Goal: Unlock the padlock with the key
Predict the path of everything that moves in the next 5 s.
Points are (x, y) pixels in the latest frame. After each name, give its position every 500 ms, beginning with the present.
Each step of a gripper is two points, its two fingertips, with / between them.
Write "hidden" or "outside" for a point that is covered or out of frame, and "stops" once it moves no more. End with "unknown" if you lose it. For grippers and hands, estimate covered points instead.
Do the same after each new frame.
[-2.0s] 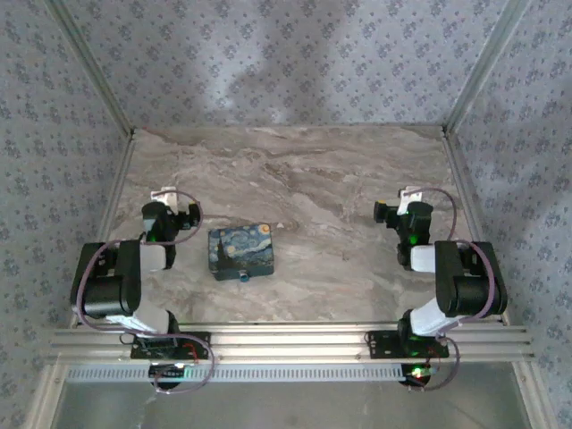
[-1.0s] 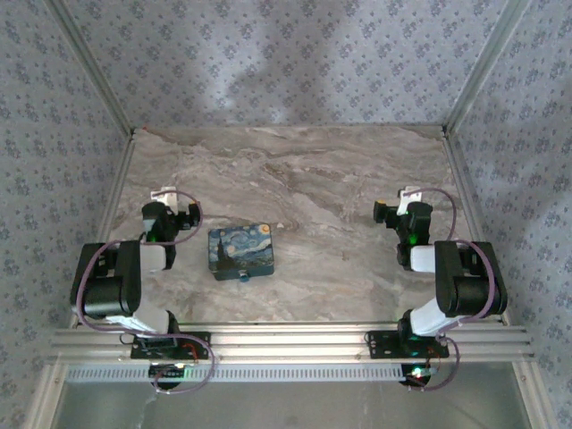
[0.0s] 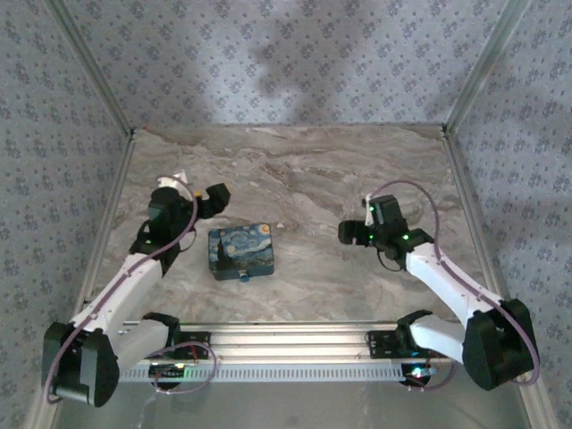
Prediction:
small silver key: (344, 256) hidden hidden hidden hidden hidden hidden hidden hidden hidden (311, 199)
robot's left gripper: (200, 194)/(224, 186) (224, 203)/(247, 197) (223, 203)/(247, 196) (223, 203)/(247, 196) (223, 203)/(247, 197) (223, 204)/(247, 197) (224, 204)/(247, 197) (233, 199)/(253, 191) (267, 189)/(281, 183) (297, 191)/(306, 188) (304, 193)/(311, 191)
robot's right gripper: (344, 229)/(371, 229) (334, 253)/(350, 250) (337, 259)/(348, 256) (339, 261)/(348, 259) (341, 261)/(347, 259) (344, 260)/(346, 260) (344, 258)/(344, 258) (345, 247)/(345, 247) (335, 218)/(335, 218) (320, 204)/(320, 204) (315, 204)/(315, 204)

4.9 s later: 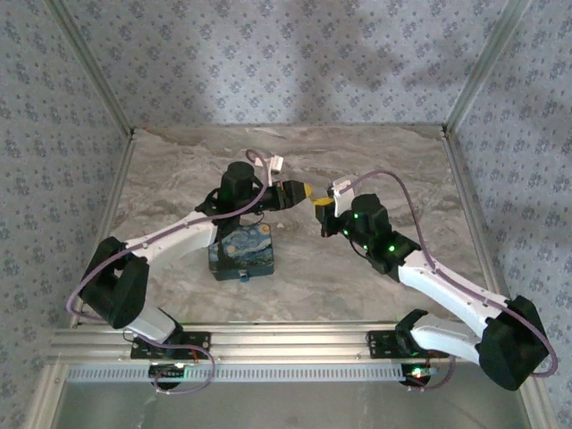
robot's left gripper: (303, 193)/(310, 190) (308, 192)/(310, 192) (308, 192)/(308, 192) (304, 191)/(304, 191) (305, 193)/(305, 193) (305, 194)/(305, 194) (305, 194)/(305, 194) (293, 193)/(304, 195) (234, 208)/(261, 208) (224, 235)/(252, 234) (235, 224)/(259, 225)
robot's right gripper: (316, 203)/(316, 203) (312, 204)/(312, 204) (311, 205)/(313, 204) (317, 204)/(329, 199) (305, 209)/(311, 204) (304, 208)/(306, 206) (305, 207)/(305, 207) (306, 209)/(306, 209) (311, 211)/(311, 211) stops

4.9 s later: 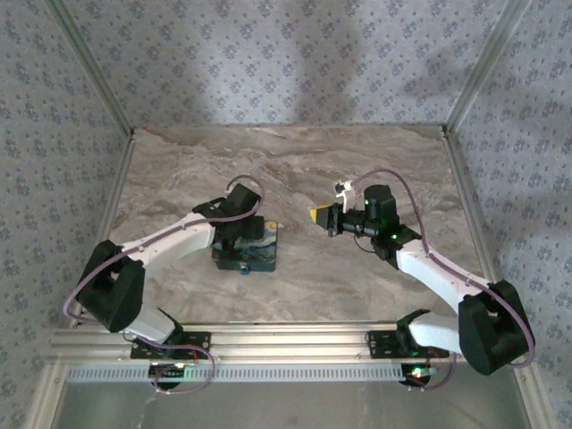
small silver key: (310, 207) (312, 208) (314, 209) (307, 207) (289, 201) (287, 199) (286, 198) (286, 198) (286, 198) (286, 198) (290, 201)
Starry Night tin box: (245, 246) (258, 232) (271, 218) (279, 209) (278, 208) (278, 208) (278, 208) stops
small blue padlock: (245, 269) (254, 254) (263, 238) (268, 228) (268, 228) (268, 228) hidden hidden hidden hidden hidden
robot's left gripper: (232, 227)/(257, 228) (257, 200)/(280, 204) (271, 187)/(294, 195) (240, 191)/(268, 199) (229, 223)/(255, 229) (246, 232)/(264, 235) (258, 229)/(273, 233) (263, 227)/(275, 230) (269, 229)/(278, 231) (271, 228)/(276, 229) (274, 229)/(279, 229)
robot's right gripper: (312, 212)/(312, 212) (320, 209)/(320, 209) (322, 212)/(322, 212) (310, 213)/(310, 213) (289, 202)/(289, 202) (288, 204)/(288, 204) (287, 204)/(287, 204) (288, 204)/(288, 204) (287, 204)/(287, 204) (288, 203)/(288, 203) (294, 205)/(294, 205)

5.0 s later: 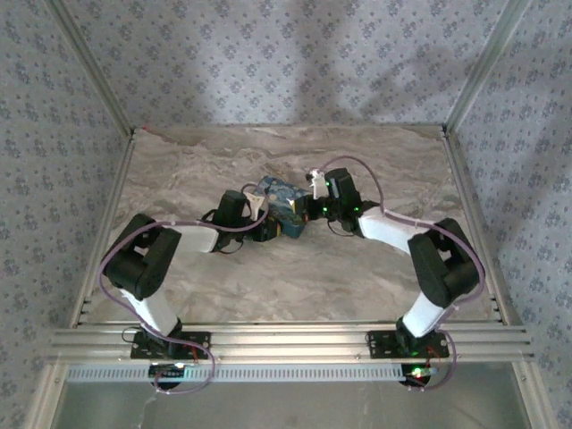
small silver key: (290, 201) (299, 227) (295, 239) (292, 240) (291, 237) (290, 234) stops
robot's right gripper: (294, 205)/(294, 205) (303, 230)/(303, 230) (299, 242)/(299, 242) (296, 243)/(296, 243) (295, 240)/(295, 240) (295, 238)/(295, 238) (295, 236)/(295, 236) stops

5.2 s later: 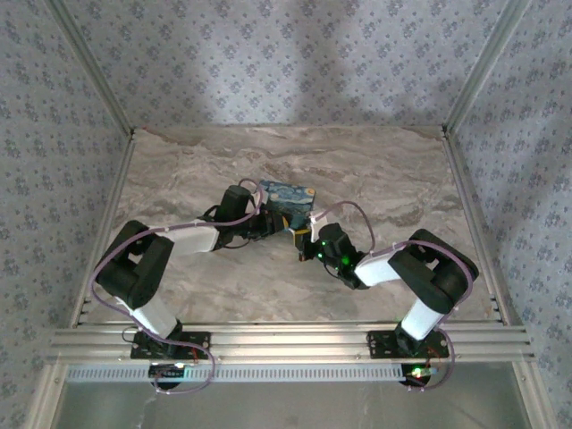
robot's left gripper: (282, 228)/(286, 226) (284, 229)/(287, 227) (284, 229)/(288, 227) (284, 229)/(288, 227) (284, 229)/(288, 227) (284, 229)/(288, 227) (284, 229)/(288, 226) (283, 228)/(287, 226) (282, 227)/(287, 224) (281, 232)/(290, 227) (272, 235)/(282, 227)

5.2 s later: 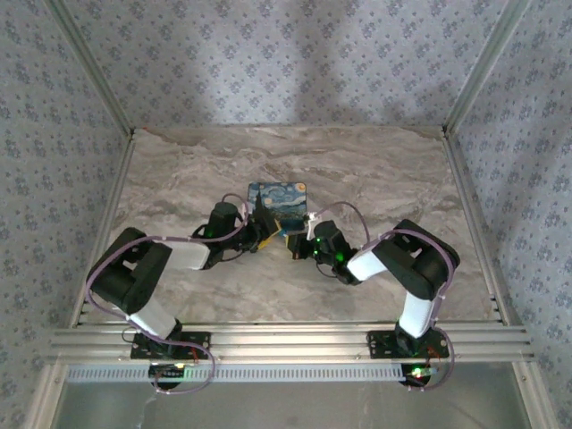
robot's left gripper: (271, 237)/(280, 228) (273, 234)/(279, 225) (272, 236)/(279, 226) (274, 236)/(279, 228) (279, 231)/(281, 228) stops
robot's right gripper: (288, 238)/(288, 238) (285, 238)/(285, 238) (284, 236)/(284, 236) (283, 236)/(283, 236) (283, 235)/(283, 235) (287, 230)/(294, 232) (290, 235)/(310, 218) (287, 256)/(297, 232) (283, 244)/(289, 231) (284, 239)/(287, 234) (285, 234)/(286, 232)

